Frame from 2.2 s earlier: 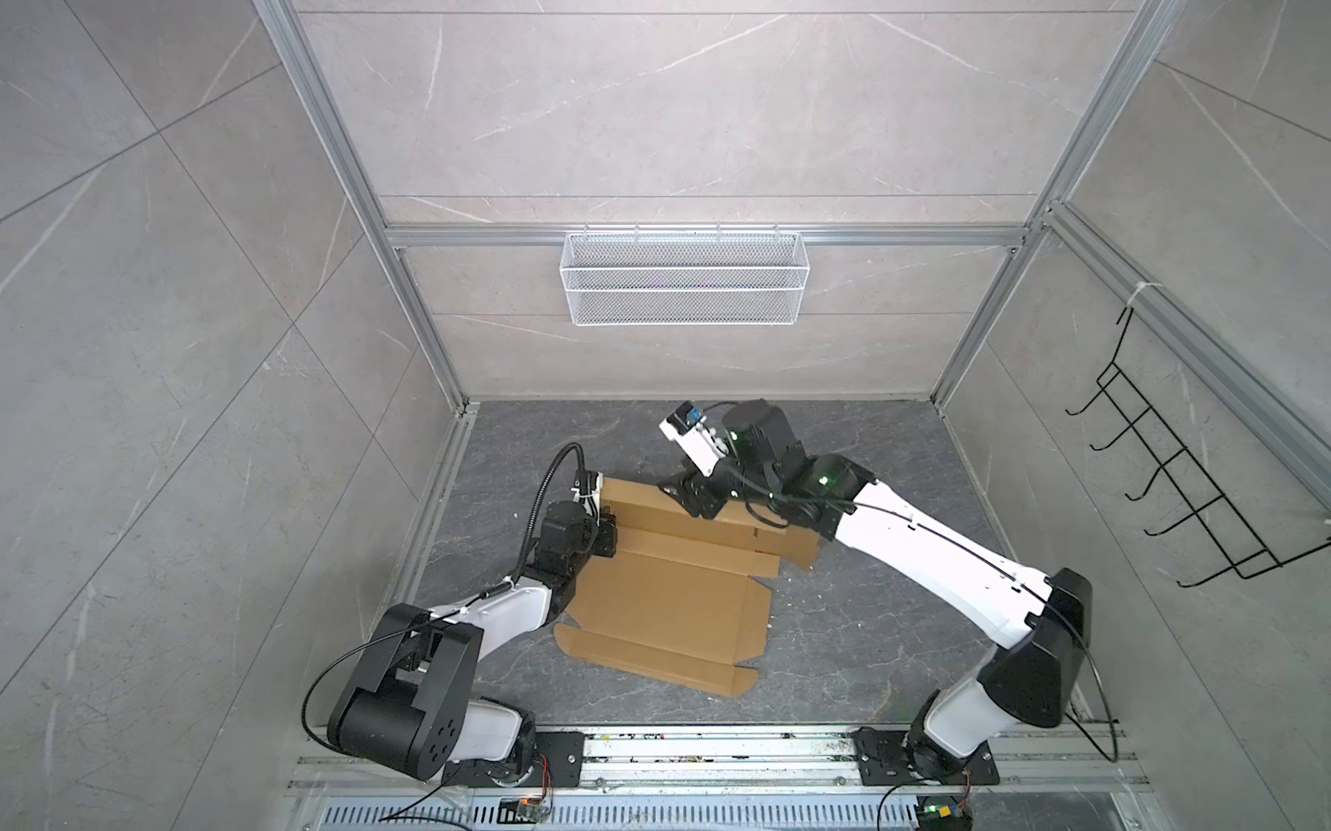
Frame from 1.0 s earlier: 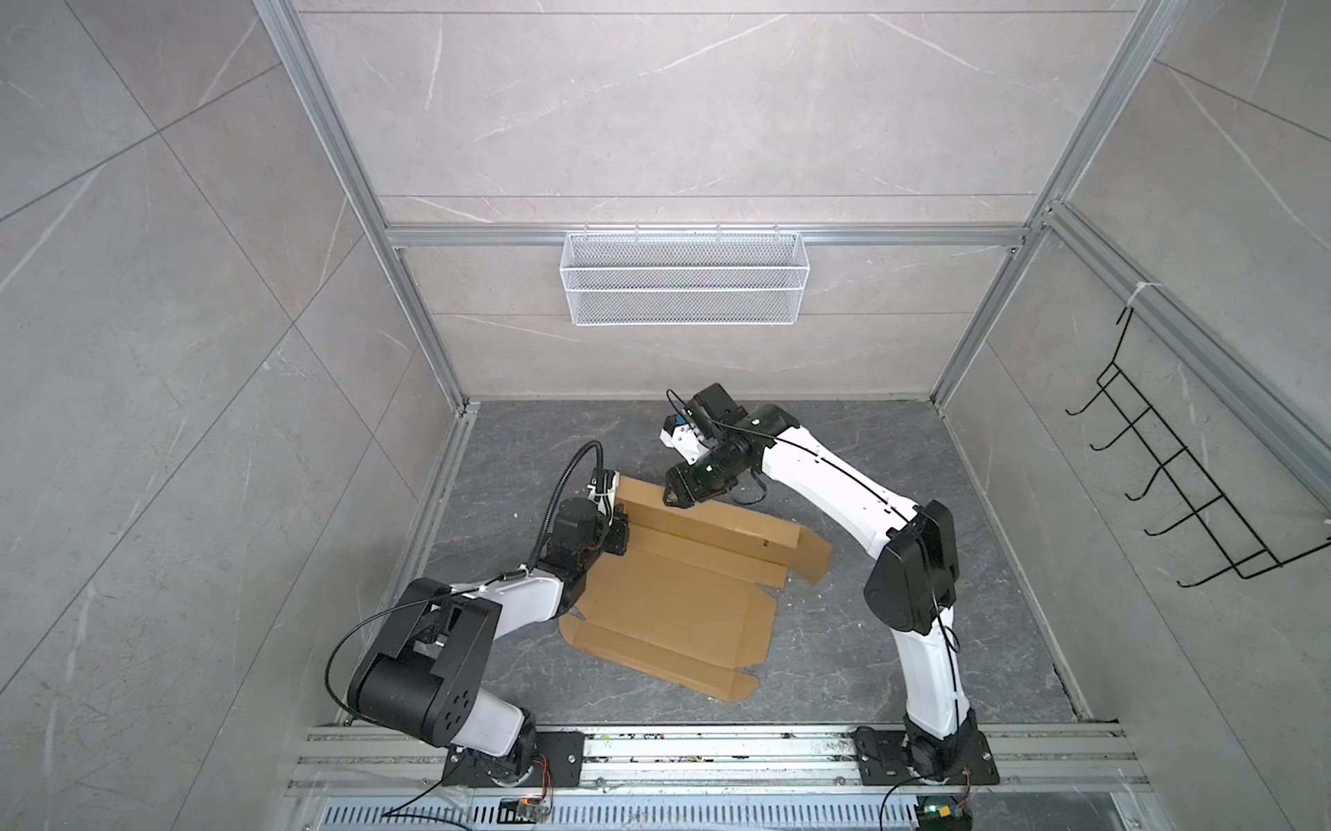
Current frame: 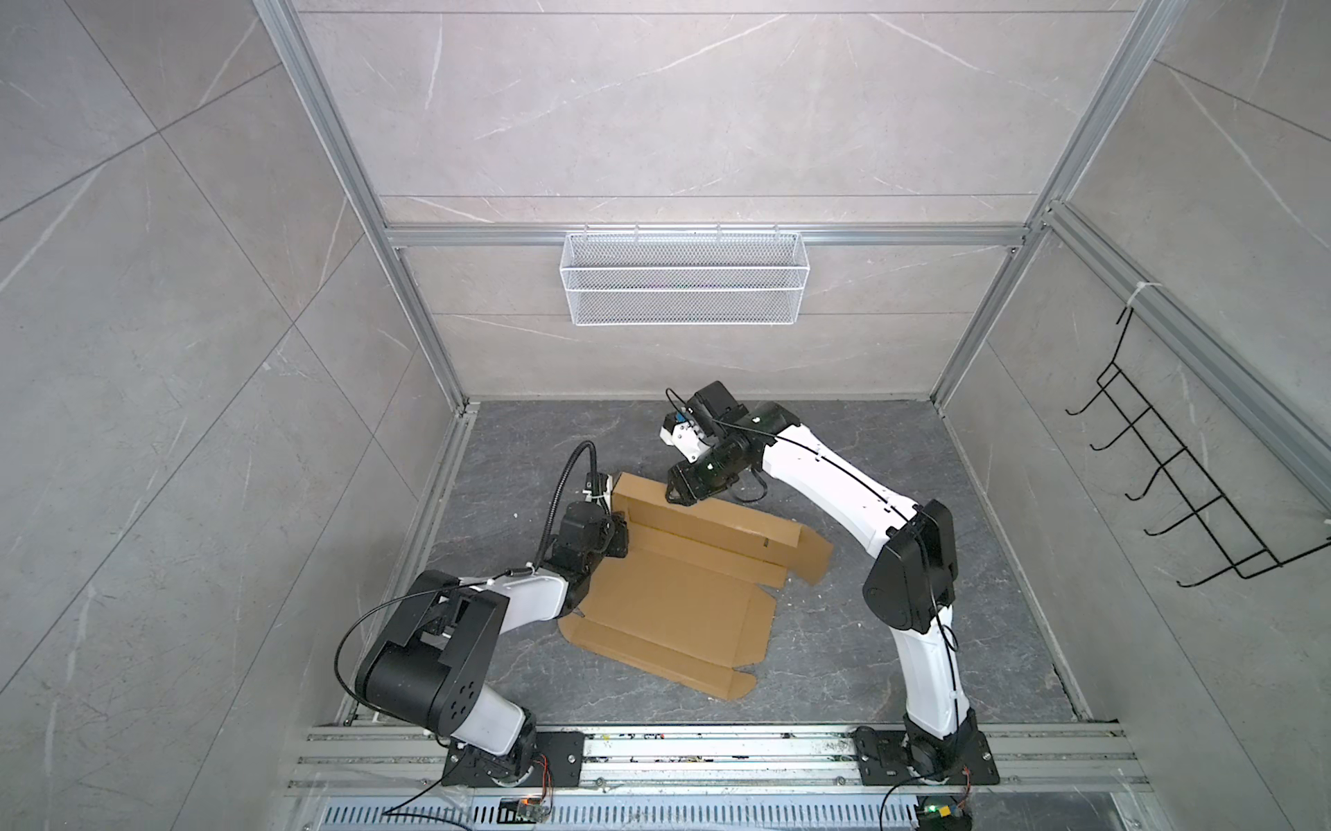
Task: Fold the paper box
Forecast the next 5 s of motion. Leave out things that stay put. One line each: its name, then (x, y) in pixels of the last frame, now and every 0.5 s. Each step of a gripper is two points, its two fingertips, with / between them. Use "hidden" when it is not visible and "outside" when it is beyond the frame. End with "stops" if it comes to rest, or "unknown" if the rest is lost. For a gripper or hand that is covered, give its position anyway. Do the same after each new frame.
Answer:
right gripper: (668, 497)/(674, 503) (668, 495)/(674, 502) (668, 494)/(674, 501) (668, 494)/(674, 501) (669, 493)/(675, 499) (670, 492)/(676, 499) (670, 492)/(676, 499) (670, 492)/(676, 499) (670, 491)/(676, 497) (686, 475)/(691, 482) (717, 465)/(721, 473)

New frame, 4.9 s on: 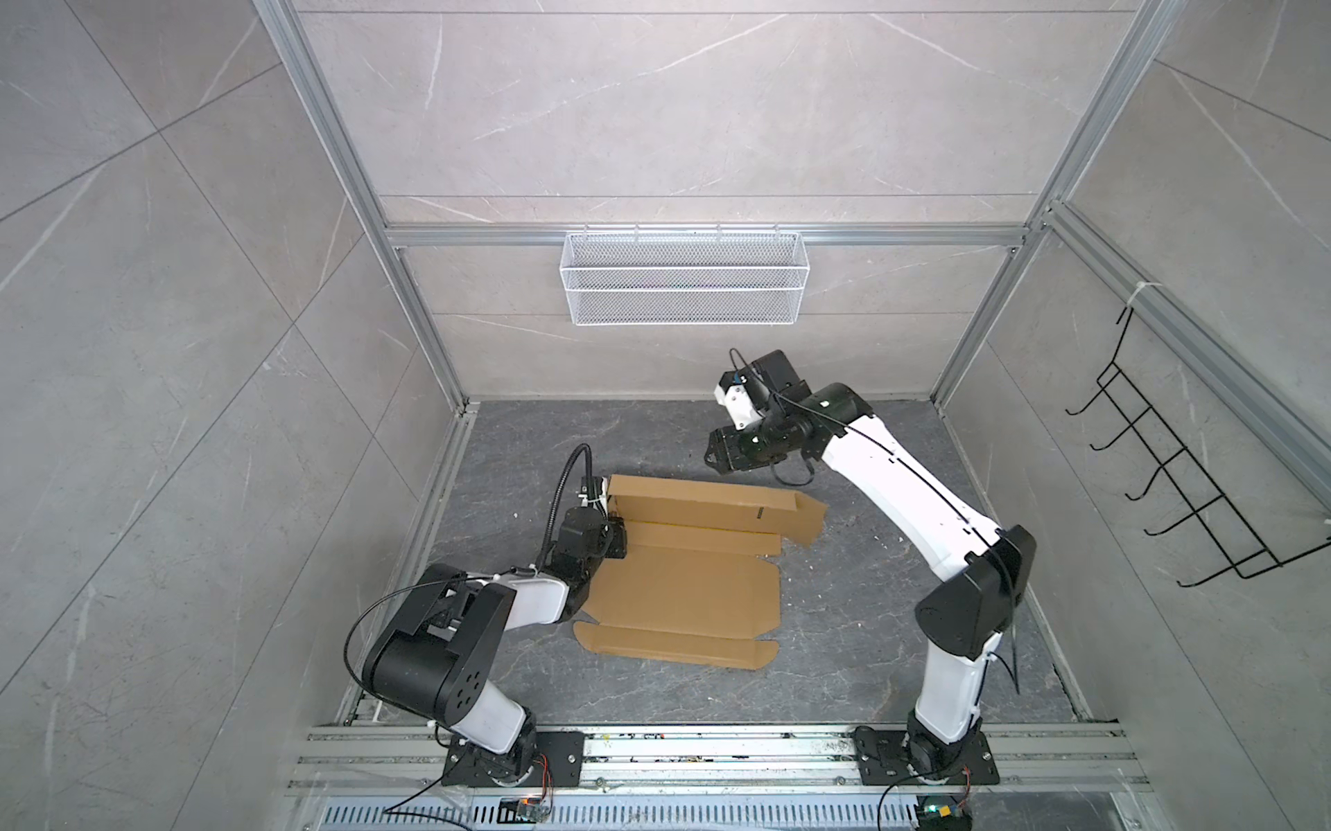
right gripper: (705, 457)/(709, 465) (760, 493)/(764, 502) (742, 488)/(746, 497) (733, 484)/(737, 492) (727, 481)/(732, 490) (749, 481)/(753, 488) (779, 504)/(783, 510) (761, 538)/(765, 544) (756, 538)/(759, 546) (749, 539)/(751, 547) (739, 541)/(741, 549)

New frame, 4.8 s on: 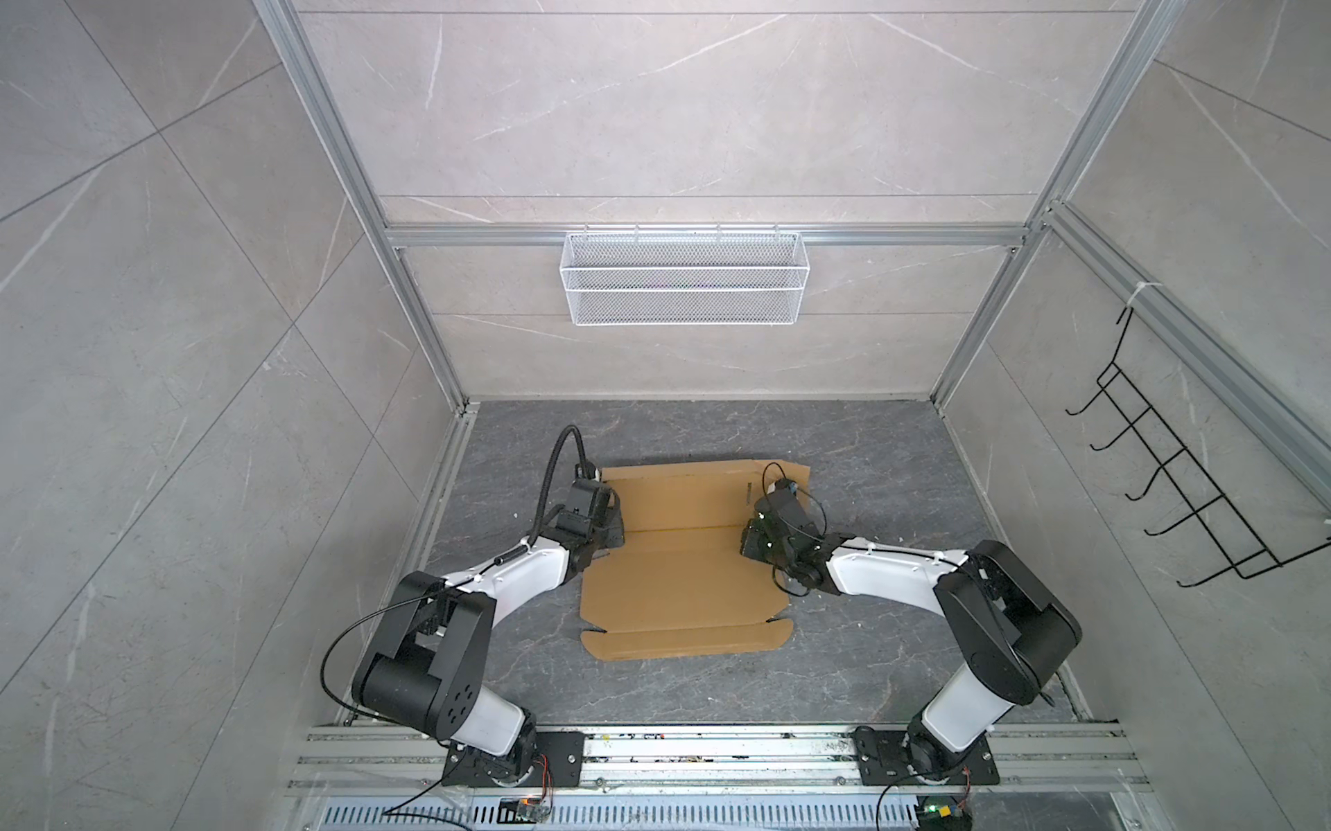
brown cardboard box: (691, 555) (691, 555) (689, 556) (691, 559) (690, 559) (685, 562) (678, 569) (673, 566) (668, 571) (676, 568) (683, 564)
right gripper: (742, 540)/(745, 548) (734, 542)/(736, 551) (790, 495)/(792, 504) (811, 474)/(813, 480) (800, 485)/(804, 492) (798, 491)/(802, 498) (792, 497)/(796, 503) (768, 503)/(772, 510) (745, 515)/(749, 521) (736, 512)/(740, 520) (761, 488)/(765, 494)

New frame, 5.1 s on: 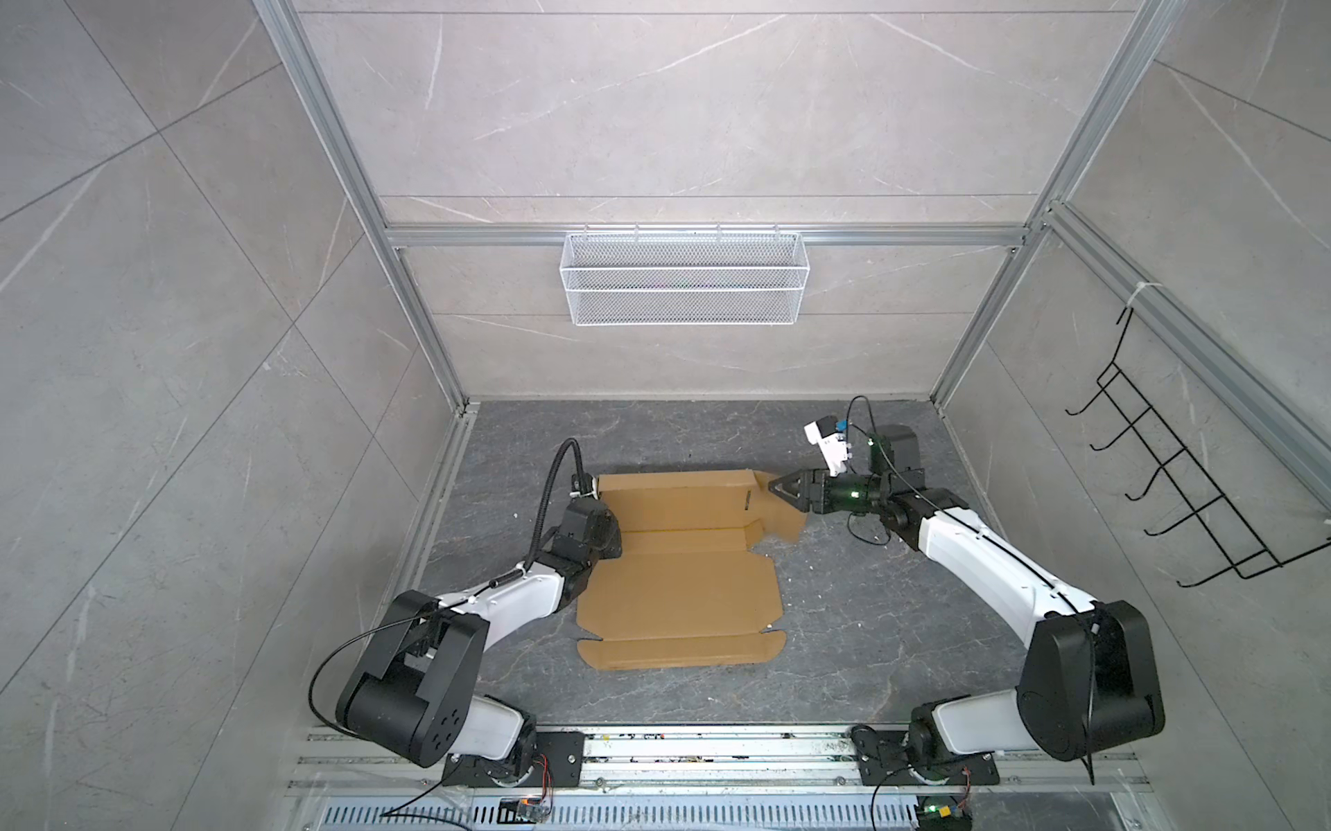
right gripper: (767, 482)/(772, 488) (832, 453)/(834, 459) (805, 487)/(809, 495) (777, 518)/(781, 525) (752, 520)/(756, 526) (739, 507)/(743, 513) stops

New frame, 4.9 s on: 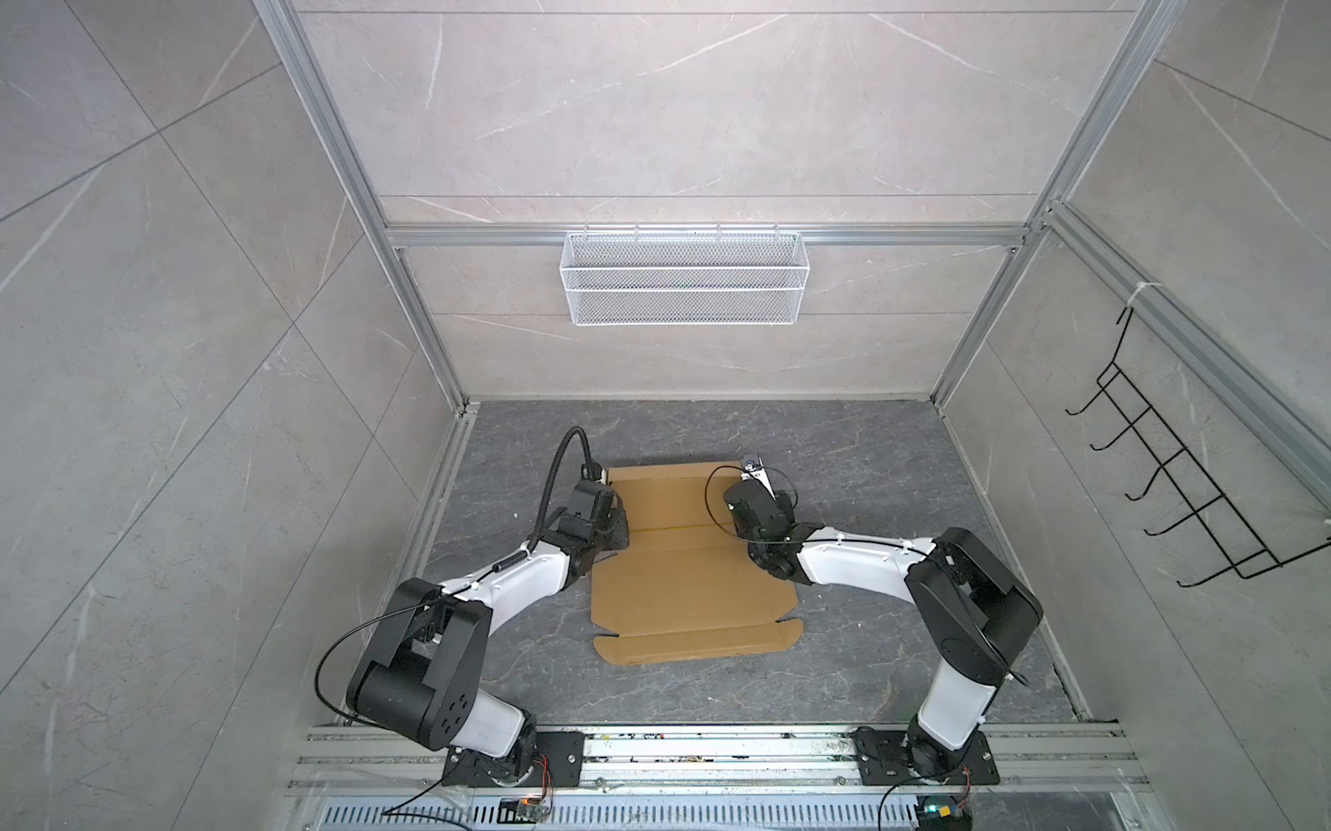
brown cardboard box: (691, 561) (691, 561) (693, 563) (695, 567) (684, 573) (672, 594) (676, 581) (687, 570) (697, 565) stops
left gripper: (626, 526)/(626, 534) (626, 526)/(626, 534) (628, 526)/(628, 534) (632, 526)/(632, 534) (630, 513)/(628, 521) (622, 521)/(618, 528) (631, 516)/(625, 522) (644, 514)/(638, 521) (653, 511)/(647, 517) (659, 501)/(651, 505) (644, 487)/(636, 489)
right gripper: (732, 509)/(740, 509) (738, 515)/(747, 515) (749, 517)/(755, 519) (753, 521)/(759, 524) (755, 515)/(759, 526) (765, 488)/(769, 494) (753, 512)/(758, 518) (749, 530)/(753, 536) (745, 532)/(749, 539) (736, 523)/(740, 529) (726, 519)/(731, 526)

